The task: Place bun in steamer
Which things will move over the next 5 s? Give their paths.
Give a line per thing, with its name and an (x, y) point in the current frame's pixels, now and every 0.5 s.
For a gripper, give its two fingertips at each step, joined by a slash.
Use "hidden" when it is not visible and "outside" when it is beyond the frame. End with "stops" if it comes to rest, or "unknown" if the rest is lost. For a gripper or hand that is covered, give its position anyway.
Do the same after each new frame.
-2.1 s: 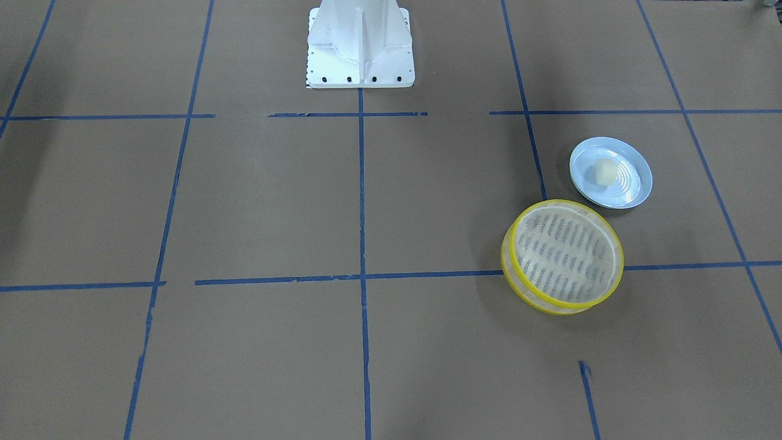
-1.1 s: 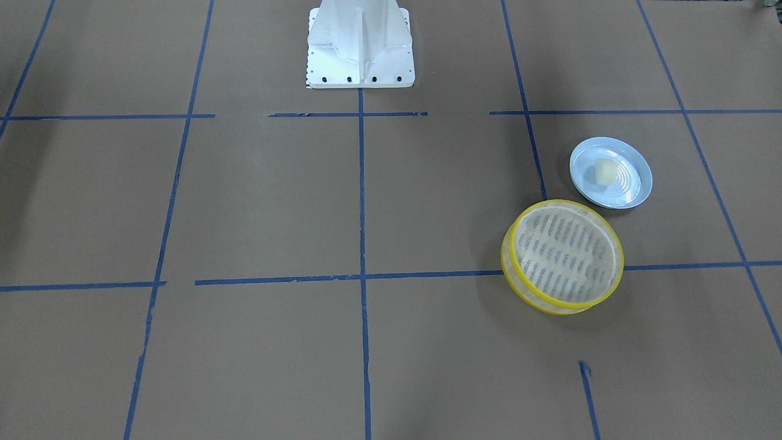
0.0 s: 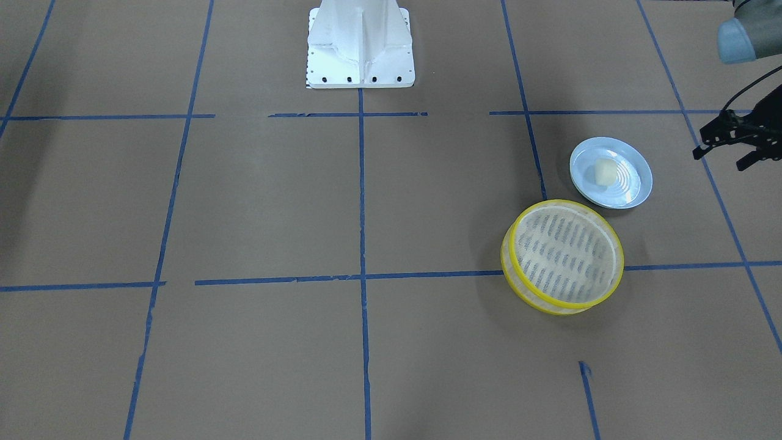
white bun: (605, 172) (605, 172) (605, 172) (605, 172) (605, 172) (604, 172) (604, 172) (596, 189) (585, 215) (575, 240) (567, 241)
robot's left gripper: (739, 166)/(698, 155) (670, 176)/(632, 171) (639, 176)/(604, 174) (623, 172)/(589, 170) (617, 171)/(587, 169) (611, 171)/(589, 169) (606, 171)/(593, 170) (604, 168)/(592, 167) (606, 198)/(592, 198) (578, 231)/(564, 232) (565, 239)/(550, 240)

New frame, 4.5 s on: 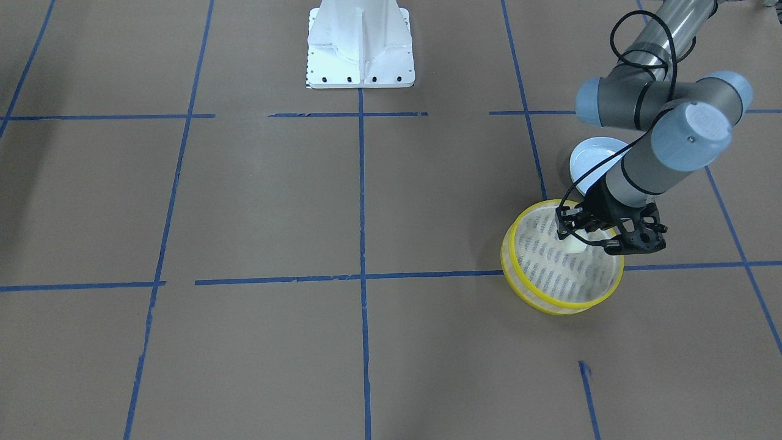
white bun: (574, 241) (567, 241) (560, 242) stops
robot's left gripper: (578, 232)/(563, 233) (565, 239)/(550, 240) (565, 238)/(546, 239) (570, 238)/(544, 239) (655, 240)/(611, 241) (776, 175)/(732, 170) outside outside outside stops

